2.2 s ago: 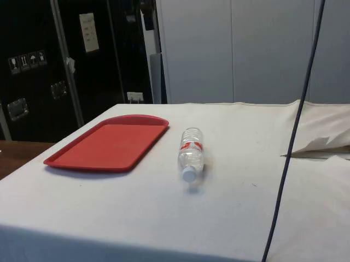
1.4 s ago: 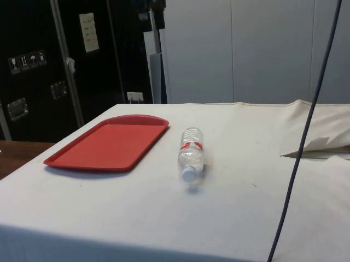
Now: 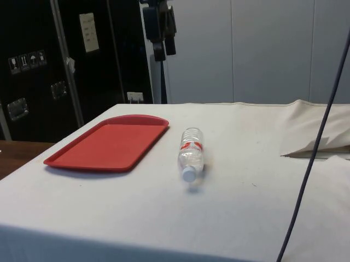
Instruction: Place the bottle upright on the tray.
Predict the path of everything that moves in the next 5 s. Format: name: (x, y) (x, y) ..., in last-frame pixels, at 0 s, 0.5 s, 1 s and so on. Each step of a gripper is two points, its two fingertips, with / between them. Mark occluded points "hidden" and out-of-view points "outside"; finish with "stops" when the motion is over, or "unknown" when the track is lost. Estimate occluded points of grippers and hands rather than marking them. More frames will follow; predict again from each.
black two-finger gripper: (160, 61)/(171, 54) (165, 71)/(174, 64) (170, 83)/(179, 74) (174, 94)/(183, 84) (179, 104)/(186, 93) (182, 112)/(188, 99) (185, 118)/(190, 104) (187, 120)/(189, 105) (190, 122)/(189, 107) (192, 123)/(189, 109) (192, 124)/(188, 109)

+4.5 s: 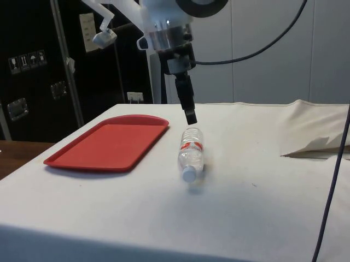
black two-finger gripper: (192, 123)/(189, 109) (192, 124)/(188, 109) (191, 125)/(186, 111) (191, 127)/(183, 114) (191, 128)/(180, 115) (192, 128)/(178, 116) (196, 130)/(178, 119) (198, 129)/(177, 119) (200, 129)/(177, 120) (202, 128)/(177, 120) (203, 128)/(176, 121)

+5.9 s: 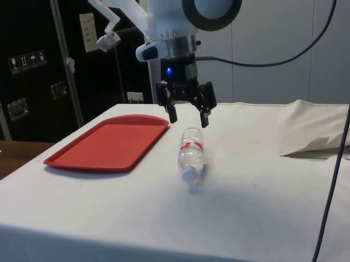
black two-finger gripper: (205, 127)/(174, 122) (206, 126)/(173, 123) (207, 126)/(172, 124) (208, 125)/(172, 125) (208, 125)/(171, 126) (209, 124)/(171, 127) (210, 124)/(171, 127) (210, 123)/(171, 128) (207, 126)/(168, 131) (207, 130)/(168, 135) (207, 135)/(168, 139)

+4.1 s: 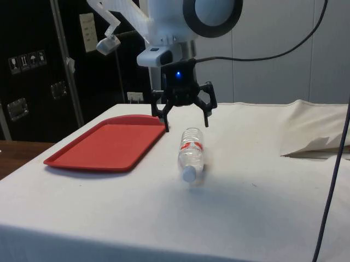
black two-finger gripper: (207, 127)/(167, 132) (207, 131)/(168, 136) (207, 136)/(168, 140) stops

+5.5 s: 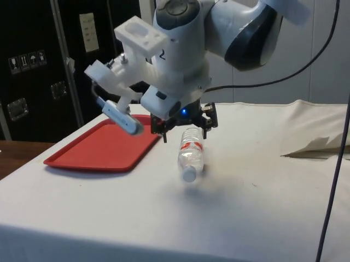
black two-finger gripper: (205, 138)/(165, 142) (204, 141)/(164, 144) (204, 143)/(163, 146) (207, 142)/(165, 144) (208, 140)/(167, 141) (209, 138)/(169, 137) (211, 137)/(171, 133) (208, 142)/(168, 137) (207, 145)/(167, 140) (208, 147)/(167, 142) (208, 150)/(168, 147)

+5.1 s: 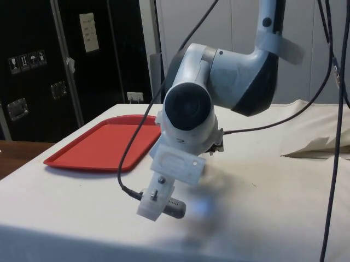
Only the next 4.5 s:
clear plastic bottle with red label: hidden hidden (191, 153) (191, 153) (190, 153) (188, 151) (186, 147) (184, 141) (180, 128) (177, 117)
black two-finger gripper: (208, 151)/(168, 147) (208, 154)/(167, 150) (208, 156)/(167, 152) (205, 155)/(173, 152) (202, 154)/(178, 151) (200, 152)/(177, 149) (198, 148)/(175, 145) (196, 142)/(173, 140) (192, 129)/(169, 128) (190, 118)/(166, 118)

